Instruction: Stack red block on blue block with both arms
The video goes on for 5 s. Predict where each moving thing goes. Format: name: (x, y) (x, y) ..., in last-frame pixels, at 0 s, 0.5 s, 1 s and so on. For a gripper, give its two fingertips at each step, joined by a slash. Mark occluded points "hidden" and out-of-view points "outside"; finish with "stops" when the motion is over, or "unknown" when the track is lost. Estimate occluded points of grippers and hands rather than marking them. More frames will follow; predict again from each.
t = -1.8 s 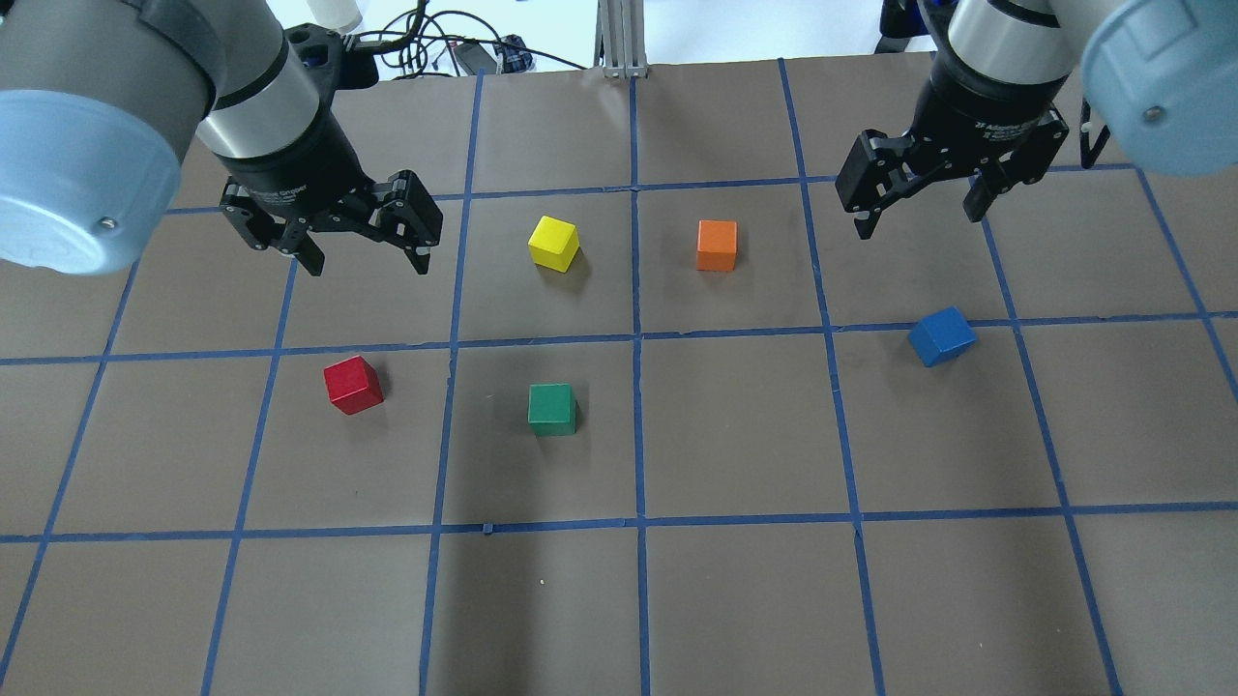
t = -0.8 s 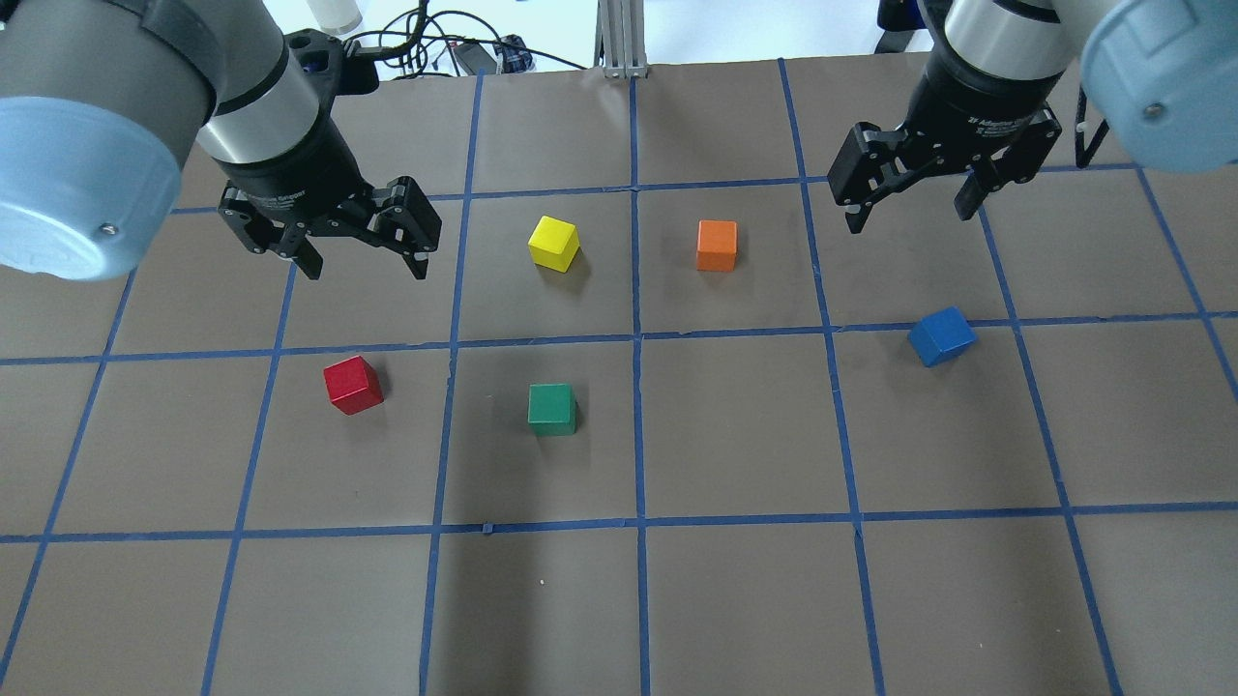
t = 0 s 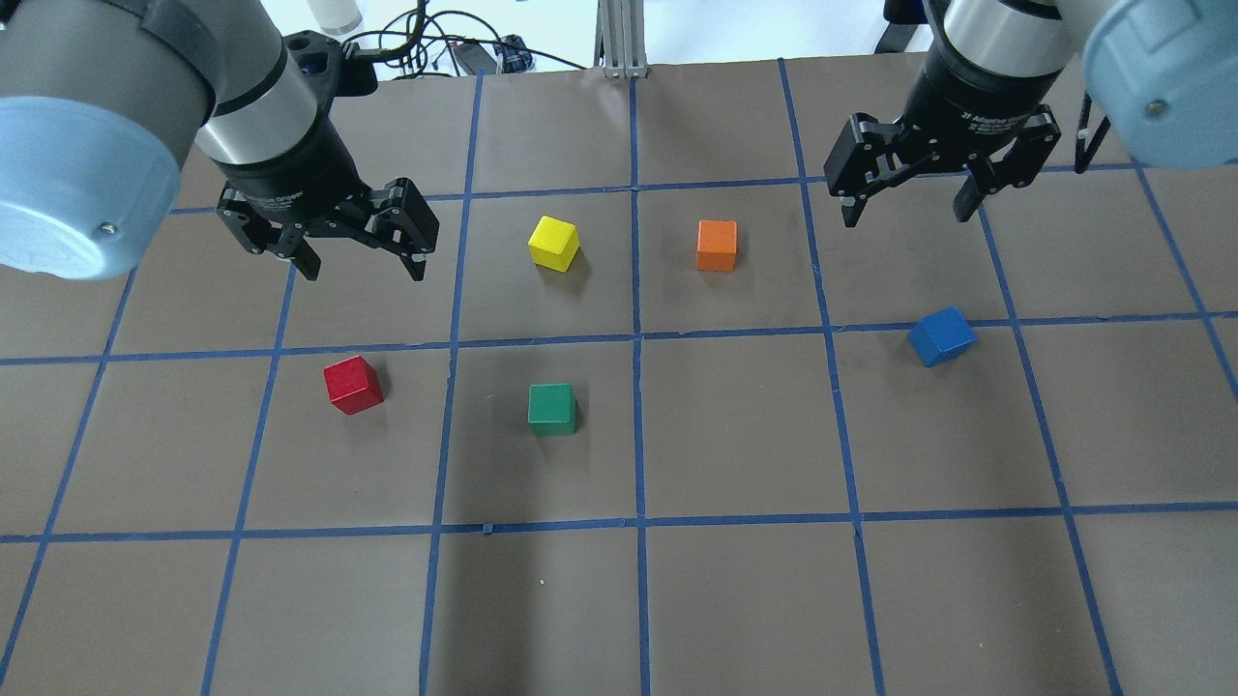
red block: (354, 385) (354, 385) (354, 385) (354, 385) (354, 385) (351, 384) (347, 361) (379, 299) (431, 253) (584, 271) (648, 303)
robot's left gripper: (320, 273)/(416, 272) (280, 273)/(374, 275) (267, 318)/(347, 323) (287, 377)/(360, 380) (303, 386)/(372, 385) (315, 396)/(381, 391) (329, 386)/(369, 383) (351, 313)/(392, 310) (458, 256)/(499, 254) (588, 276)/(628, 276) (634, 317)/(674, 319)

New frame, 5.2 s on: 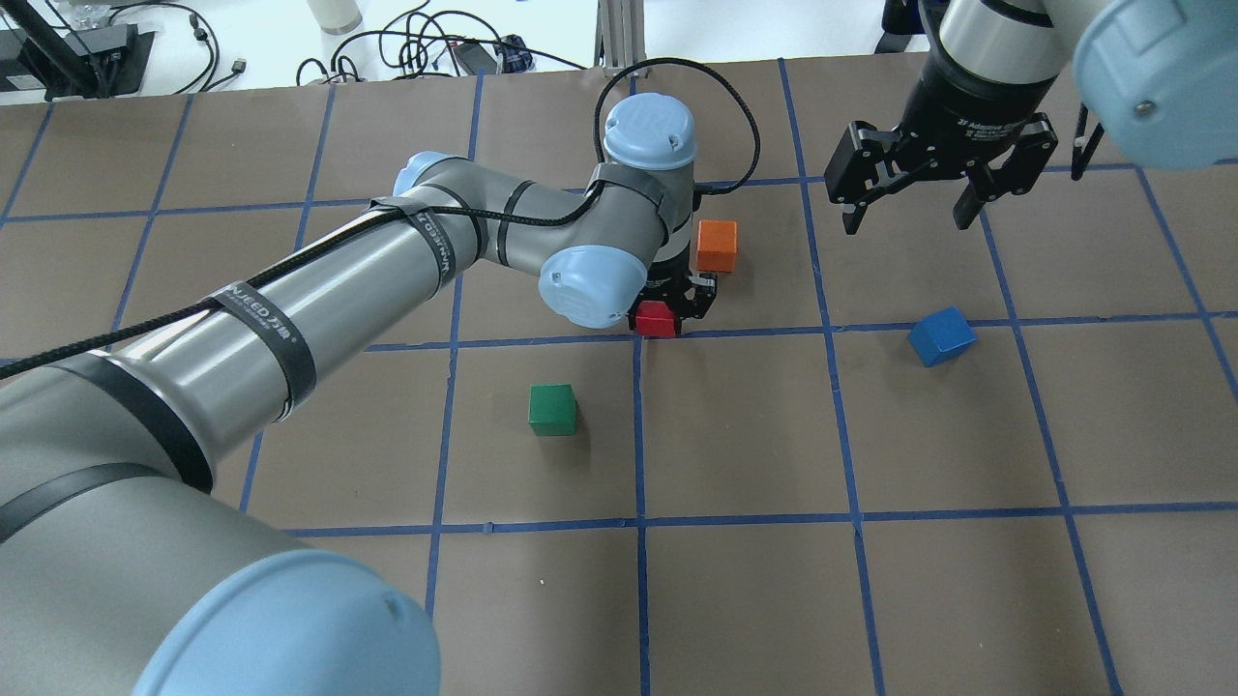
red block: (656, 315) (656, 327) (656, 327) (656, 327) (656, 327) (656, 327) (656, 327) (656, 327) (657, 323) (720, 289) (856, 254)
robot's left gripper: (633, 325)/(673, 327) (617, 321)/(676, 326) (505, 253)/(581, 255) (334, 212)/(423, 210) (294, 248)/(389, 244) (324, 281)/(418, 280) (333, 291)/(425, 291) stops
robot's right gripper: (853, 225)/(954, 221) (853, 223)/(955, 219) (828, 237)/(927, 234) (723, 267)/(809, 261) (682, 287)/(760, 281) (647, 301)/(720, 299) (624, 314)/(692, 321) (626, 320)/(691, 330) (639, 323)/(678, 330) (680, 287)/(723, 293) (831, 258)/(881, 256)

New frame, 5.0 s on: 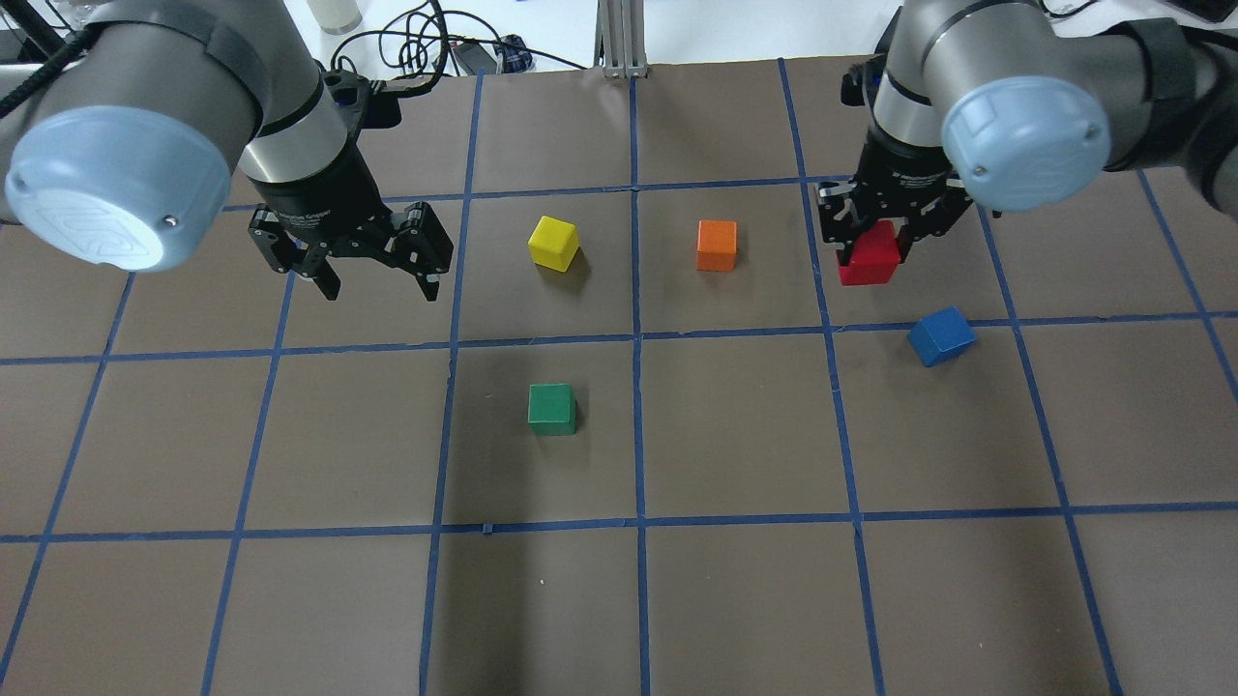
red block: (870, 253) (950, 276) (963, 306) (972, 311) (960, 315) stops
robot's right gripper: (844, 258)/(893, 256) (939, 285)/(984, 273) (951, 314)/(990, 296) (964, 317)/(1005, 303) (944, 321)/(984, 310) (946, 323)/(985, 311) (950, 326)/(989, 313) (941, 326)/(995, 306) (949, 297)/(1017, 272) (898, 234)/(977, 207) (853, 196)/(947, 178)

